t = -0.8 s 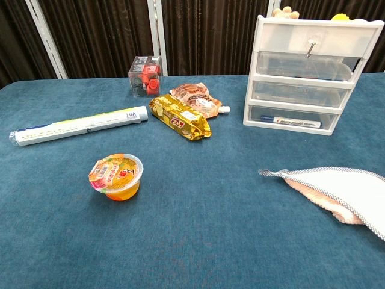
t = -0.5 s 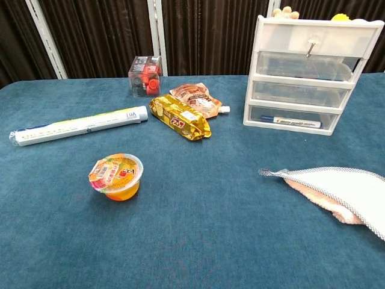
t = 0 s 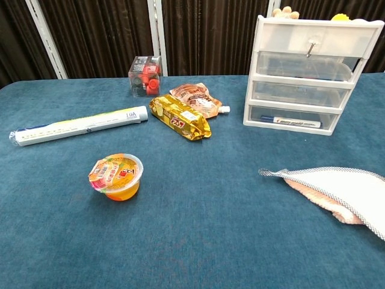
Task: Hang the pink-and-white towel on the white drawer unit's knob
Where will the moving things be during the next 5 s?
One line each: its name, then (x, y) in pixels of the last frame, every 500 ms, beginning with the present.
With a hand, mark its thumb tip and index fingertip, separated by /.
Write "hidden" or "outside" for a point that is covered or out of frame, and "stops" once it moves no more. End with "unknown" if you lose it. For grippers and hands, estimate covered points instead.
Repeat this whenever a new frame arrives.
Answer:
pink-and-white towel: (352, 194) (352, 194) (350, 194) (350, 196) (339, 160) (340, 99) (358, 72) (365, 77) (365, 84) (363, 87) (361, 91)
right robot hand: outside (384, 175)/(353, 129) (358, 195)/(343, 157) (333, 206)/(335, 177) (321, 145)/(330, 124) (333, 77)/(345, 58) (356, 49)/(369, 34) (364, 56)/(376, 40) (363, 64)/(376, 47) (361, 67)/(373, 50) (357, 71)/(370, 54)

